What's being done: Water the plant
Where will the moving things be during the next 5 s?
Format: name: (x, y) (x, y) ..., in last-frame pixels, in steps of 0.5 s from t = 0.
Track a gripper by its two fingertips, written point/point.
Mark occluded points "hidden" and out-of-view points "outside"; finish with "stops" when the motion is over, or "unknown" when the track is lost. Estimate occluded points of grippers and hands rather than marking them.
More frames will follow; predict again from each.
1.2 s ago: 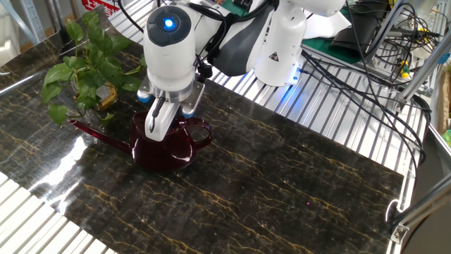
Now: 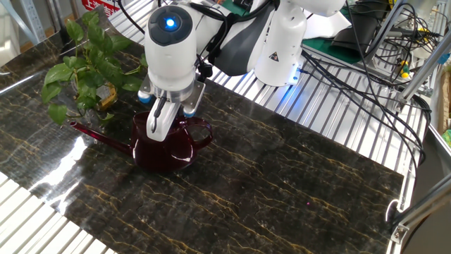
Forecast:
gripper: (175, 118)/(173, 122) (175, 118)/(173, 122) (175, 118)/(173, 122) (175, 118)/(173, 122) (175, 118)/(173, 122) (179, 108)/(168, 132) (183, 97)/(175, 126) (188, 88)/(186, 119) (188, 87)/(186, 119) (188, 87)/(186, 119) (197, 90)/(197, 93)

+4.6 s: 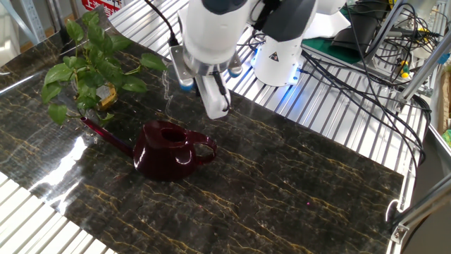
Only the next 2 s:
gripper: (188, 87)/(186, 119) (196, 90)/(196, 97) (199, 86)/(199, 86) (200, 80)/(200, 80) (200, 77)/(200, 77)

